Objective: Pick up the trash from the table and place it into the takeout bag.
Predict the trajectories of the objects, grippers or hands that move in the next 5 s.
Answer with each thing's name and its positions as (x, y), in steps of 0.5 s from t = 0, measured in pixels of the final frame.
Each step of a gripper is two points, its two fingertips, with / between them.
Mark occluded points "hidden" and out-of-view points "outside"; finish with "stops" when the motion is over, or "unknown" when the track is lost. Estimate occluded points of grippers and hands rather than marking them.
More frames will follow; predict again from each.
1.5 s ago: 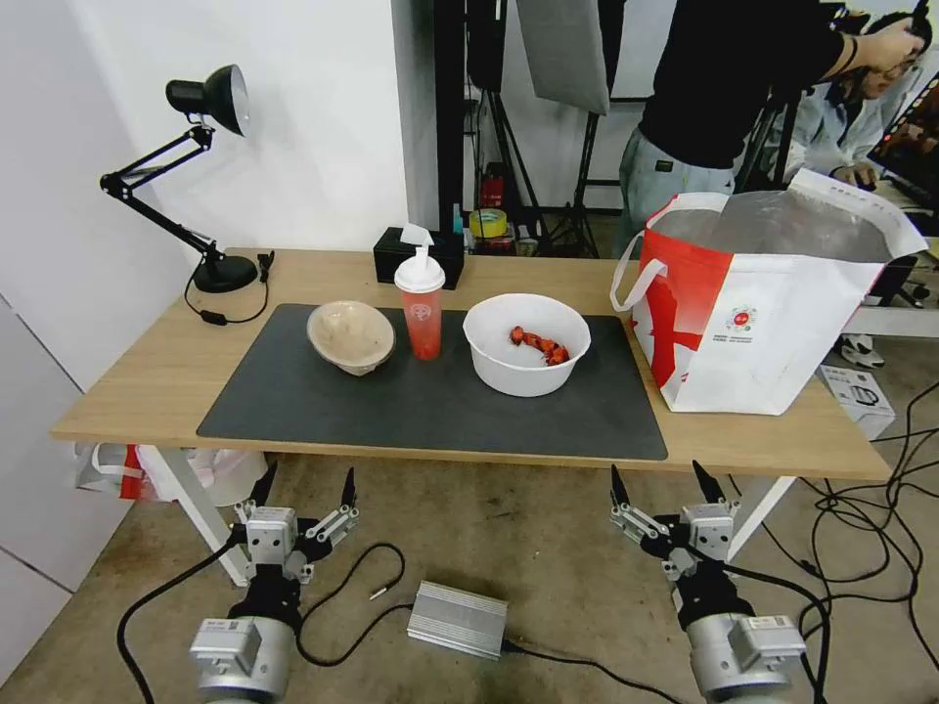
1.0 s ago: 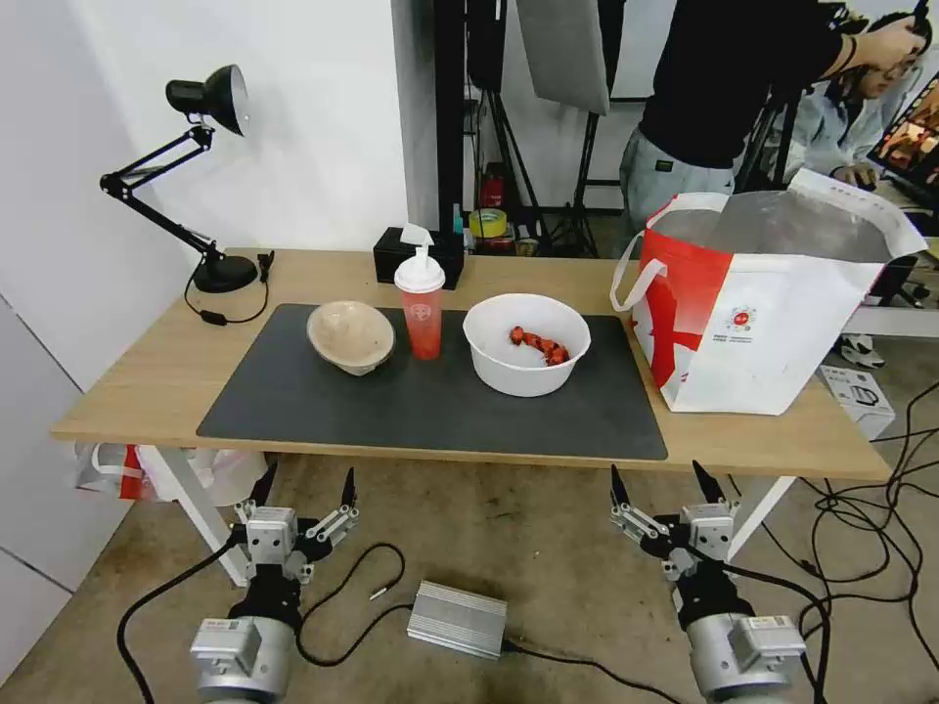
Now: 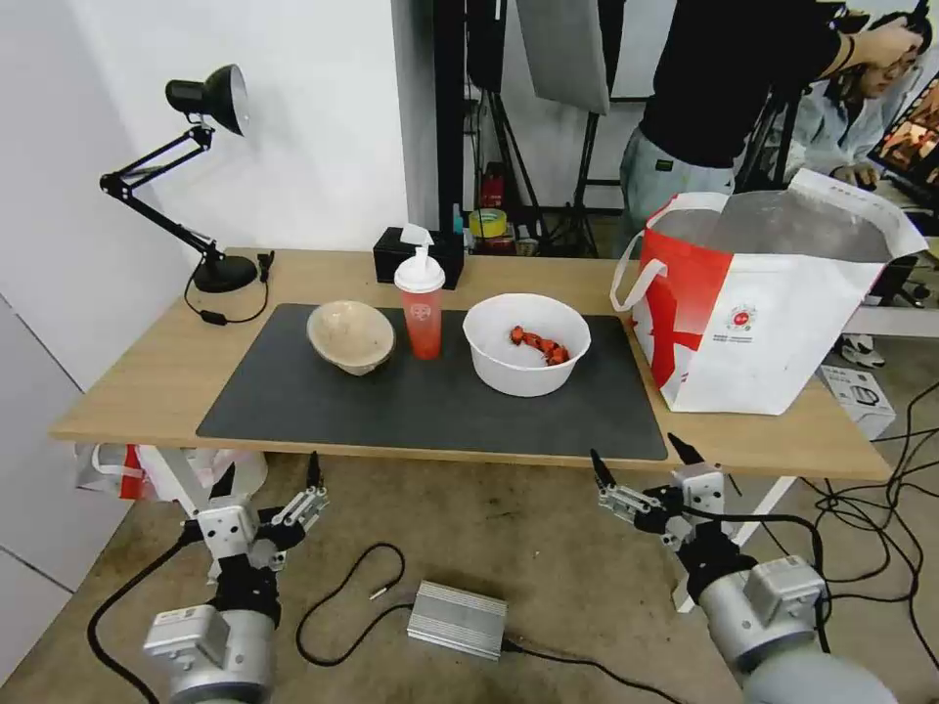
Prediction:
robot's left gripper: (231, 472)/(316, 456) (217, 494)/(302, 471) (217, 484)/(303, 463) (245, 449)/(330, 437) (267, 439)/(349, 431) (273, 438)/(354, 430) (270, 441)/(351, 433) (273, 444)/(354, 436) (268, 448)/(349, 439) stops
robot's right gripper: (670, 438)/(594, 454) (661, 436)/(585, 454) (651, 387)/(575, 415) (647, 329)/(575, 366) (628, 305)/(565, 348) (608, 304)/(555, 353) (591, 303)/(545, 351) (567, 297)/(526, 336) (552, 301)/(513, 331) (540, 313)/(503, 345) (526, 319)/(489, 354)

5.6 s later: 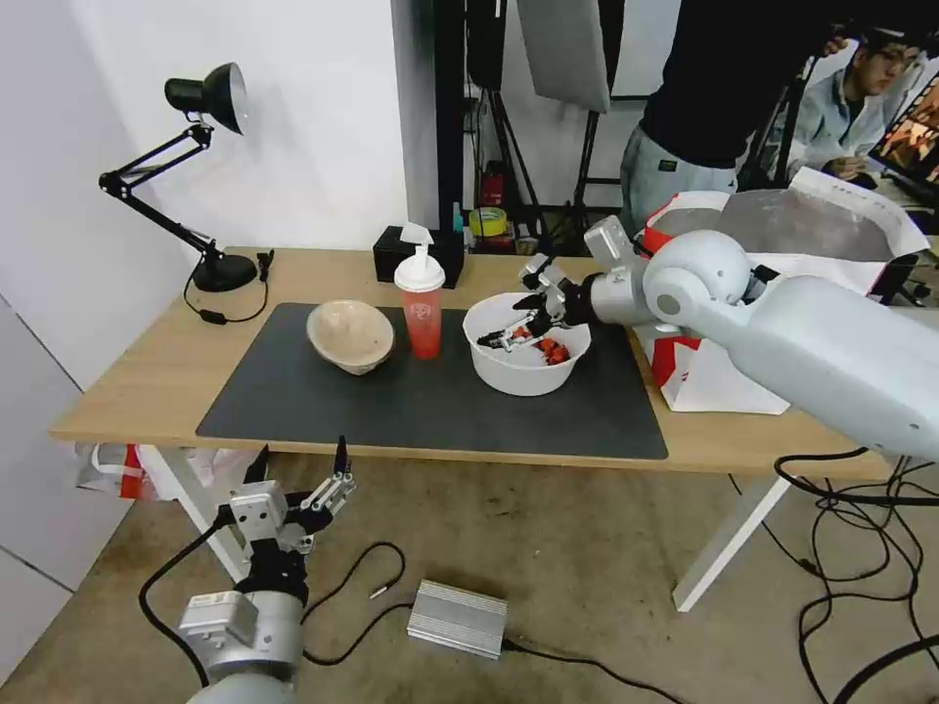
white plastic bowl with red food scraps: (527, 343) (527, 343) (527, 343) (527, 343) (527, 343) (527, 343) (527, 343) (529, 341) (537, 332) (529, 334) (545, 331)
robot's right gripper: (516, 308)/(481, 342) (513, 318)/(479, 352) (515, 330)/(482, 364) (521, 344)/(489, 379) (524, 354)/(492, 388) (525, 355)/(494, 389) (525, 356)/(493, 389) (520, 364)/(494, 389) (509, 381)/(500, 389) (504, 382)/(504, 382) (505, 363)/(505, 363)

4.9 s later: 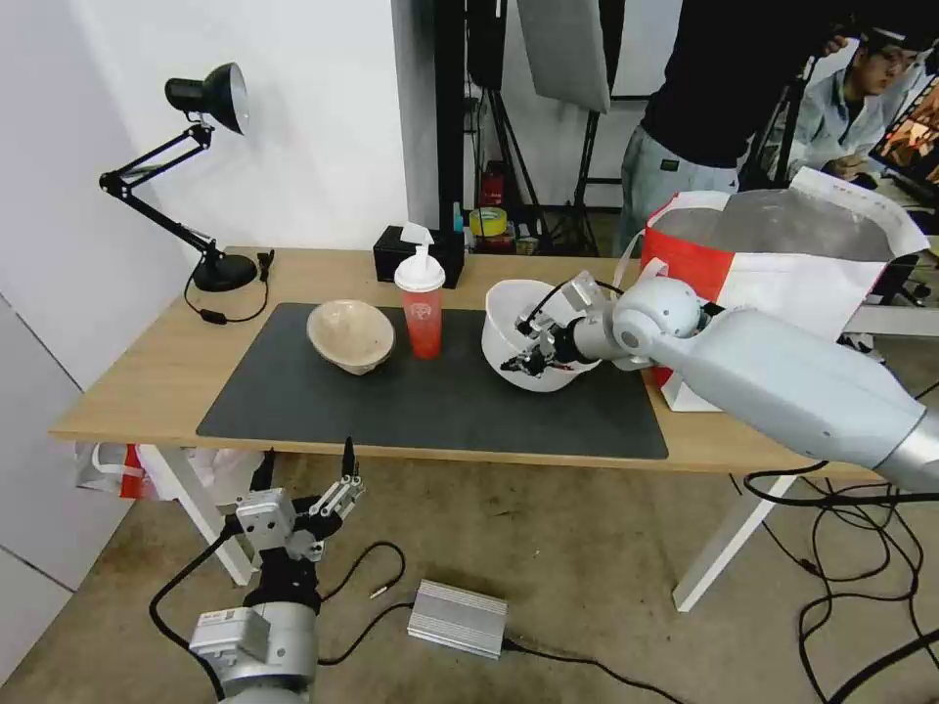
white plastic bowl with red food scraps: (543, 334) (556, 317) (556, 292) (552, 261) (548, 230) (551, 199) (586, 169) (634, 153) (687, 154) (727, 167) (744, 195)
robot's left gripper: (270, 457)/(350, 442) (268, 459)/(348, 443) (255, 454)/(337, 437) stops
robot's right gripper: (504, 368)/(504, 368) (511, 343)/(511, 343) (509, 313)/(508, 314) (490, 292)/(490, 292) (482, 254)/(482, 254) (502, 220)/(502, 220) (535, 191)/(535, 191) (575, 164)/(575, 164) (637, 163)/(636, 163) (678, 172)/(678, 172) (692, 200)/(691, 200)

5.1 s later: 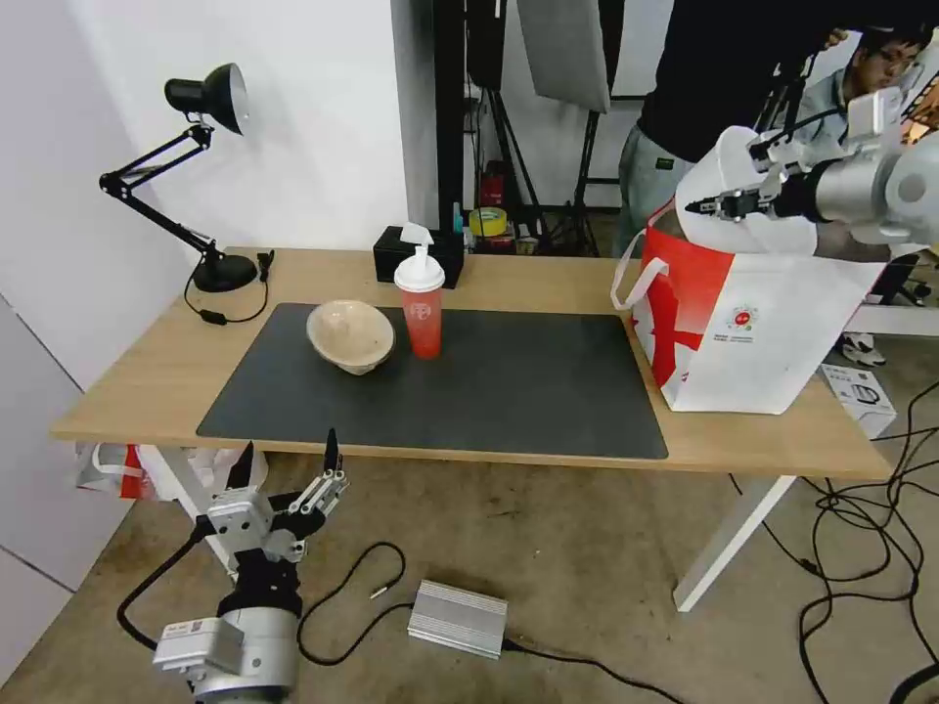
white plastic bowl with red food scraps: (745, 202) (745, 220) (739, 232) hidden hidden hidden hidden hidden hidden hidden hidden
robot's left gripper: (249, 451)/(333, 434) (246, 453)/(331, 435) (246, 454)/(331, 436) (248, 458)/(332, 439) (246, 460)/(330, 441) (245, 460)/(330, 442) (244, 461)/(329, 442) (243, 458)/(329, 440) (241, 458)/(327, 439) (213, 461)/(302, 437) (211, 464)/(300, 438)
robot's right gripper: (690, 207)/(690, 207) (689, 223)/(689, 223) (686, 233)/(685, 233) (700, 235)/(672, 242) (708, 231)/(661, 243) (709, 205)/(658, 215) (688, 174)/(634, 190) (661, 194)/(598, 208) (647, 265)/(577, 283) (657, 298)/(579, 310) (676, 383)/(593, 391)

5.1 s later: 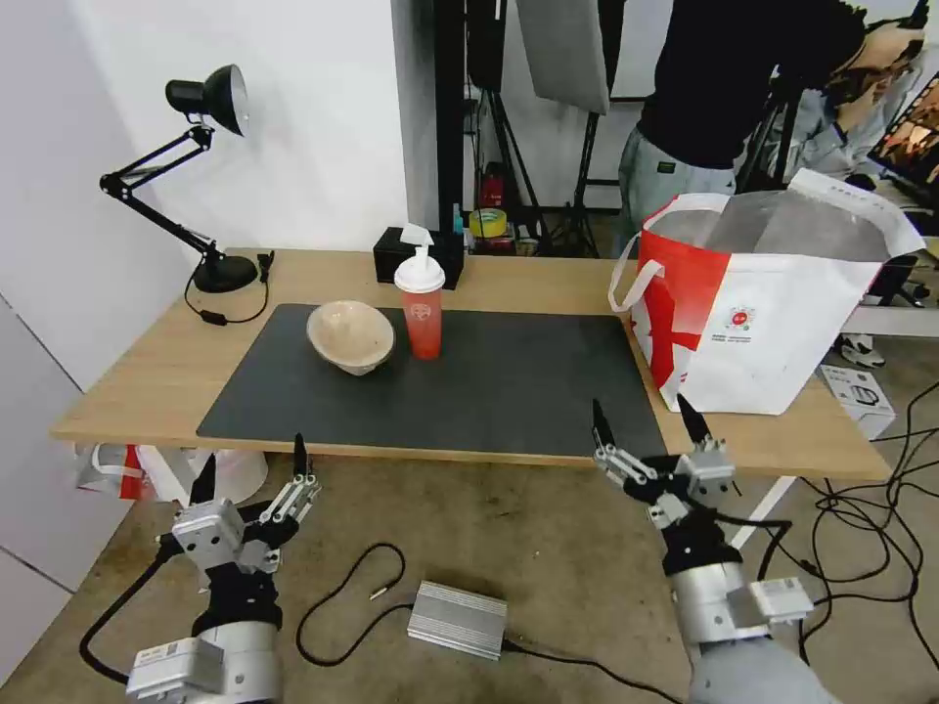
robot's left gripper: (211, 464)/(300, 438) (211, 464)/(301, 439) (213, 463)/(302, 439) (223, 465)/(312, 442) (220, 461)/(311, 441) (216, 461)/(308, 440) (211, 458)/(304, 438) (209, 459)/(303, 439) (236, 460)/(325, 444) stops
robot's right gripper: (680, 401)/(598, 407) (690, 442)/(608, 444) (689, 471)/(608, 471) (696, 473)/(613, 473) (698, 476)/(614, 475) (698, 479)/(614, 477) (624, 431)/(553, 444) (586, 377)/(520, 402) (578, 375)/(517, 400) (590, 336)/(530, 354) (590, 330)/(533, 344)

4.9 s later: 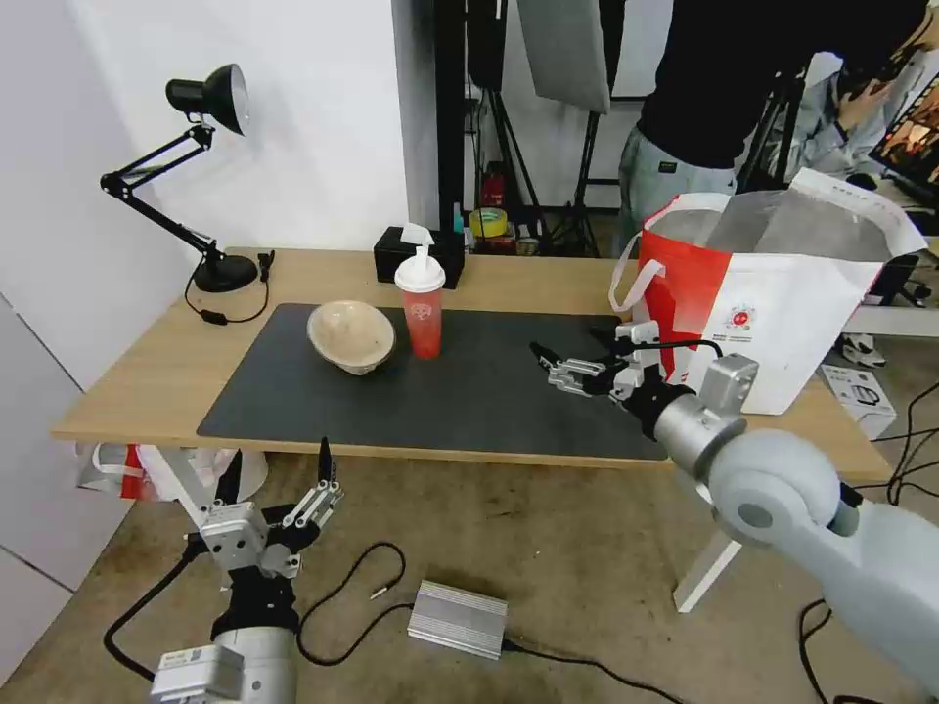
robot's right gripper: (591, 332)/(533, 346) (581, 323)/(527, 336) (572, 310)/(518, 326) (558, 312)/(506, 330) (525, 317)/(478, 337) (503, 312)/(457, 331) (488, 310)/(443, 330) (474, 309)/(429, 328) (465, 303)/(419, 321) (462, 300)/(416, 319) (464, 293)/(419, 310)

